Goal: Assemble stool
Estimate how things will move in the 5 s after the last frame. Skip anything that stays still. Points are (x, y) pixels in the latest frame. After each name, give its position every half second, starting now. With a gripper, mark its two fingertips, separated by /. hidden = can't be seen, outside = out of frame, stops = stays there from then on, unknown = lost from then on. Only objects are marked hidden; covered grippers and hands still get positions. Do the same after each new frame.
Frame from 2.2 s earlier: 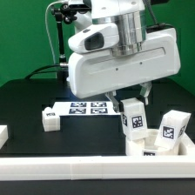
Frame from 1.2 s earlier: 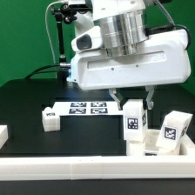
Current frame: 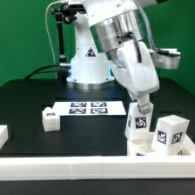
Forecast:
white stool leg: (170, 136) (167, 136) (166, 136) (166, 136) (166, 136) (166, 136) (166, 136) (166, 136) (166, 136) (166, 136) (164, 137)
gripper: (139, 108)/(145, 112) (142, 108)/(141, 113) (143, 105)/(141, 113) (141, 98)/(149, 105) (129, 96)/(159, 95) (126, 100)/(161, 92) (130, 105)/(160, 93) (131, 107)/(154, 93) (134, 113)/(141, 102) (134, 115)/(137, 108) (133, 114)/(137, 108)

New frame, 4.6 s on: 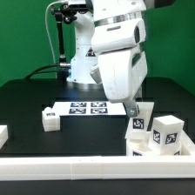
white stool leg: (139, 122) (138, 122) (137, 123) (137, 124) (136, 125) (135, 124) (140, 122) (149, 120) (158, 119) (169, 117) (167, 118)
white stool leg: (166, 136) (164, 137) (161, 137) (162, 137) (160, 138) (151, 137) (142, 135) (136, 132) (134, 126) (140, 115) (140, 116)
round white stool seat: (154, 147) (153, 147) (153, 147) (154, 148) (155, 148) (155, 148) (155, 148) (155, 148) (154, 146) (151, 142) (151, 141)
gripper: (134, 115)/(137, 108) (132, 114)/(138, 108) (127, 115)/(138, 108) (125, 114)/(141, 108) (125, 114)/(143, 110) (125, 113)/(143, 111) (134, 109)/(146, 111) (144, 107)/(151, 110) (151, 106)/(153, 110) (177, 104)/(174, 109) (176, 104)/(170, 110)

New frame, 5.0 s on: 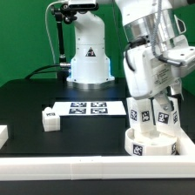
gripper: (176, 104)/(170, 110) (177, 102)/(166, 111) (175, 99)/(164, 110) (174, 100)/(173, 108) (176, 91)/(178, 95) (168, 95)/(184, 95) (160, 96)/(193, 91) (158, 98)/(193, 91) (157, 102)/(188, 94) (152, 107)/(180, 99) (155, 112)/(183, 104)

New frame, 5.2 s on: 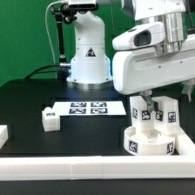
white stool leg: (166, 117) (166, 117) (167, 117) (168, 119) (169, 119) (171, 120) (172, 121) stops
white stool leg: (142, 115) (142, 115) (142, 115) (141, 116) (140, 117) (140, 117) (140, 117) stops
gripper: (155, 111)/(183, 103) (163, 107)/(178, 103) (160, 107)/(178, 104) (159, 108)/(177, 106) (159, 107)/(176, 107) (161, 107)/(174, 108) (165, 107)/(170, 109) (167, 106)/(164, 110) (170, 106)/(163, 111) (172, 105)/(159, 112) (172, 100)/(163, 109)

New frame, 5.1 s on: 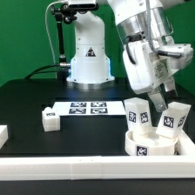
white stool leg: (173, 121) (173, 121) (173, 121) (173, 121) (173, 121) (173, 121) (172, 121) (170, 122) (168, 123) (166, 124) (164, 125)
white stool leg: (139, 117) (139, 117) (139, 117) (139, 117) (139, 117) (139, 117) (139, 118) (139, 118) (140, 118) (147, 117) (151, 117)
gripper: (171, 100)/(165, 108) (163, 99)/(182, 102) (160, 101)/(189, 100) (156, 105)/(191, 99) (154, 108)/(187, 99) (159, 110)/(184, 101) (156, 113)/(173, 105) (159, 112)/(170, 107) (154, 113)/(169, 108) (154, 112)/(172, 109) (155, 112)/(173, 110)

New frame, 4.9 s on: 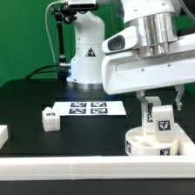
white stool leg: (164, 125) (167, 126) (168, 126) (167, 126) (167, 126) (166, 126) (165, 127) (166, 127) (167, 127) (168, 128) (171, 128)
white stool leg: (151, 117) (151, 117) (151, 117) (151, 117) (151, 117) (151, 117) (150, 118) (149, 119) (149, 120) (148, 121) (145, 121)
round white stool seat: (152, 143) (151, 143) (151, 143) (151, 143) (151, 143) (151, 143) (152, 144) (153, 145) (154, 147) stops
gripper: (154, 112)/(173, 110) (156, 113)/(175, 111) (158, 110)/(193, 107) (157, 111)/(193, 108) (151, 116)/(188, 116) (148, 118)/(185, 118) (157, 118)/(176, 118) (158, 119)/(176, 120) (162, 119)/(177, 121) (164, 118)/(176, 122) (175, 117)/(176, 122)

